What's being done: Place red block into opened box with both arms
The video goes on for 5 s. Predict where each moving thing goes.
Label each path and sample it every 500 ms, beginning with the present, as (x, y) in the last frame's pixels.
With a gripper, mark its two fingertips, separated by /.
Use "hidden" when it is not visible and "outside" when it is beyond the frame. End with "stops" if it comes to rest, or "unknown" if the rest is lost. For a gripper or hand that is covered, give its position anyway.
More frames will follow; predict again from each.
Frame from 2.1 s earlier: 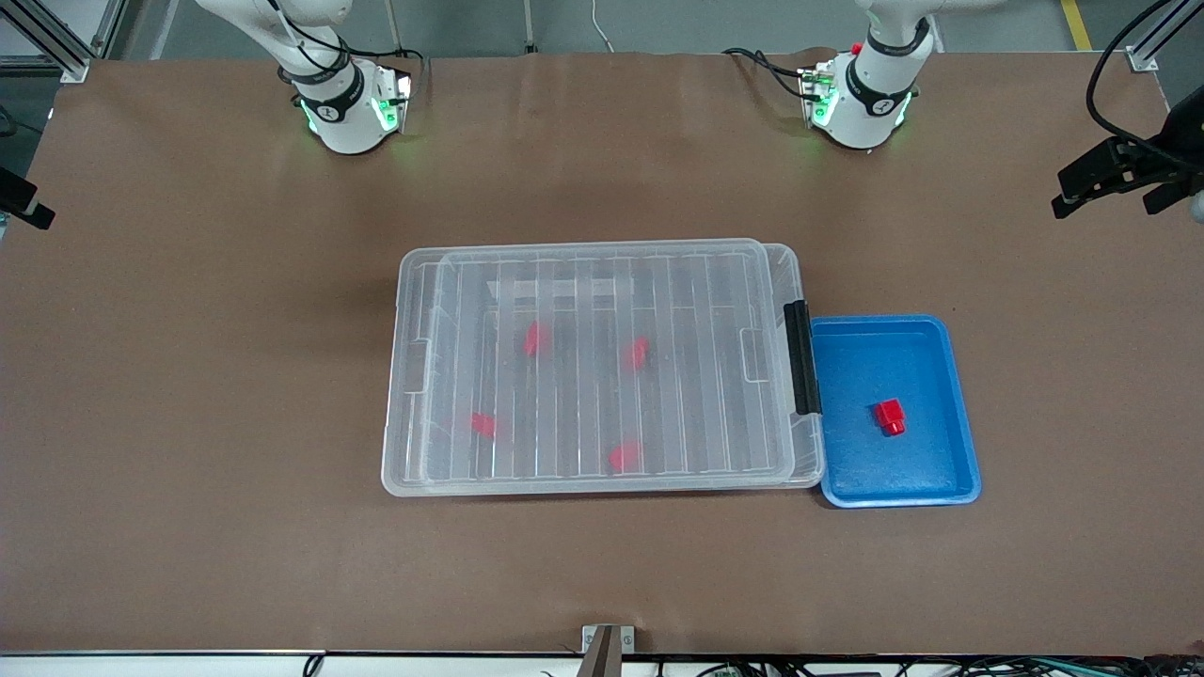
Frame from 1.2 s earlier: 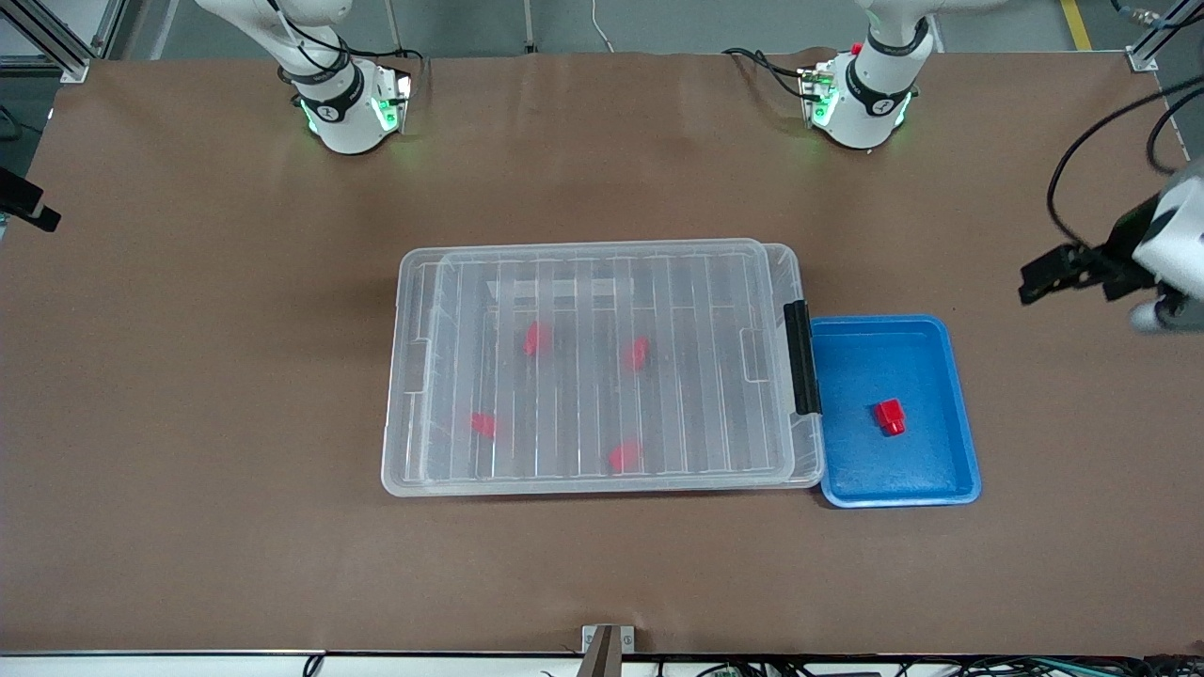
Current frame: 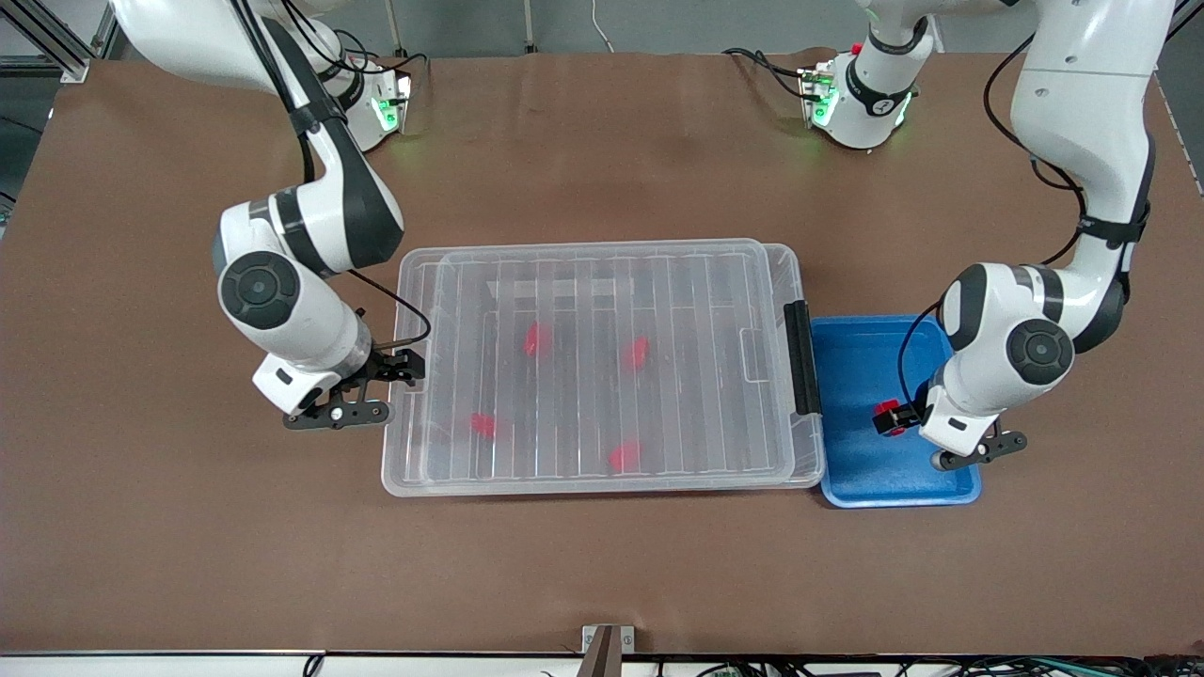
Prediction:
red block: (890, 418) (890, 418) (886, 418) (894, 402) (857, 383) (778, 367) hidden hidden hidden (705, 376) (705, 376)
clear plastic box lid: (587, 367) (587, 367) (573, 367) (526, 369) (495, 369) (466, 369) stops
robot's left gripper: (885, 428)/(933, 413) (871, 431)/(908, 419) (877, 422)/(894, 417) (881, 400)/(902, 396) (839, 380)/(861, 376) (764, 362)/(785, 359) (725, 379)/(745, 375) (701, 378)/(719, 375) (695, 381)/(716, 376) (701, 390)/(752, 378) (764, 383)/(826, 367)
robot's right gripper: (349, 385)/(409, 380) (354, 387)/(413, 379) (340, 391)/(400, 382) (296, 394)/(357, 384) (260, 398)/(322, 384) (221, 403)/(285, 386) (201, 402)/(268, 386) (100, 361)/(182, 356) outside/(49, 258) outside/(43, 262) outside/(63, 275)

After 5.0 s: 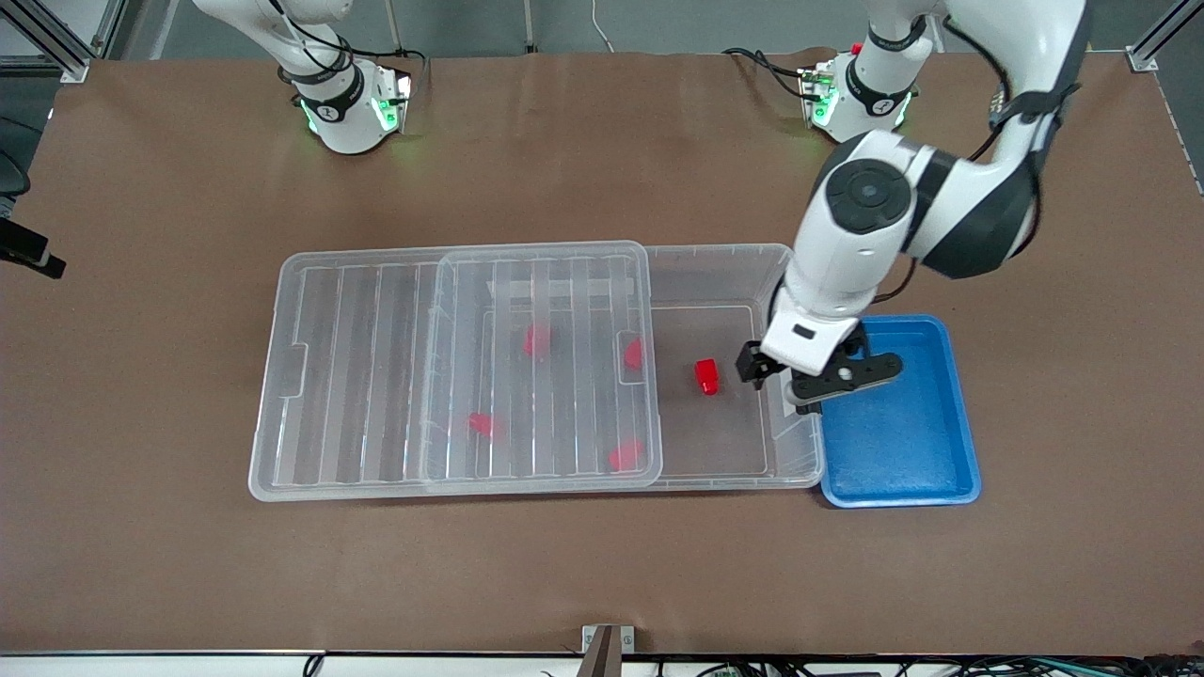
clear plastic box lid: (459, 369) (459, 369) (459, 369) (459, 369) (468, 369) (483, 368) (511, 368) (540, 367) (562, 367) (572, 367) (577, 367)
robot's left gripper: (759, 383)/(821, 368) (895, 351)/(973, 340) (965, 315)/(1046, 307) (1023, 240)/(1106, 235) (1020, 228)/(1103, 223) (1020, 235)/(1103, 230) (1021, 237)/(1103, 233) (1018, 242)/(1100, 238) (1023, 241)/(1105, 238) stops
robot's right gripper: outside/(61, 274) (72, 367)/(126, 361) (193, 383)/(196, 382) (243, 381)/(244, 381) (268, 380)/(268, 380) (291, 379)/(291, 379) (324, 376)/(325, 376) (353, 377)/(353, 377) (371, 376)/(371, 376) (375, 377)/(376, 377) (382, 376)/(383, 376)

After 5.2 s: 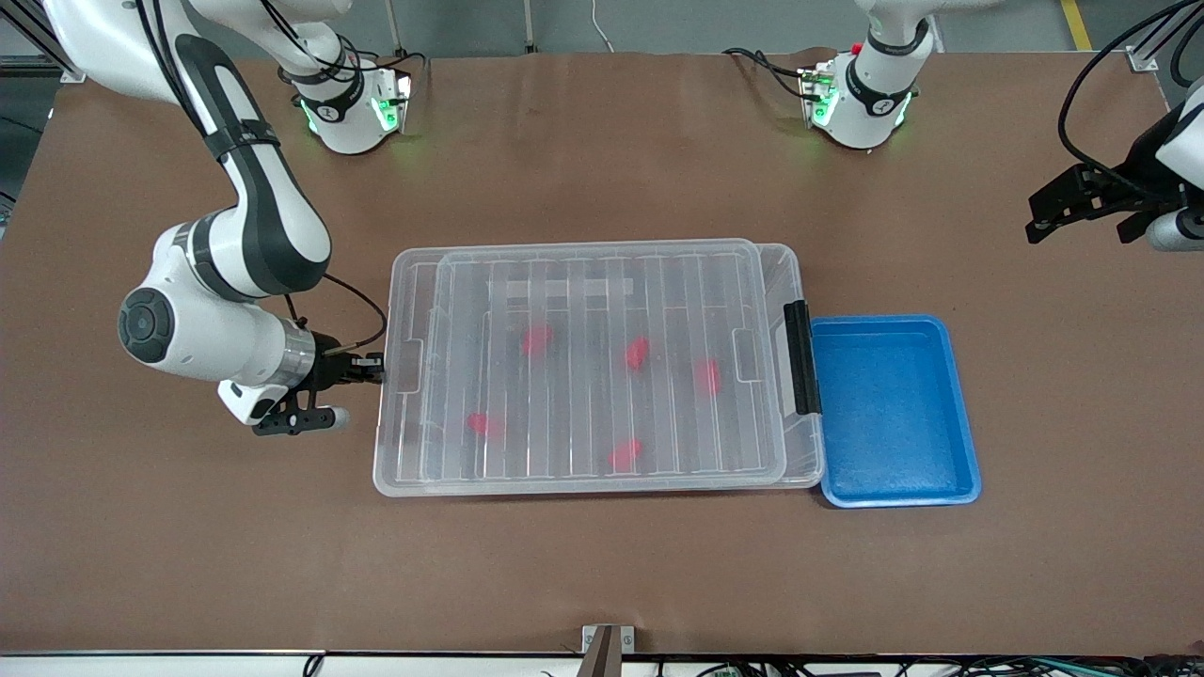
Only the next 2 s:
robot's right gripper: (383, 376)/(383, 376) (387, 378)/(388, 378) (317, 389)/(345, 386) (81, 351)/(148, 360) outside/(35, 233)

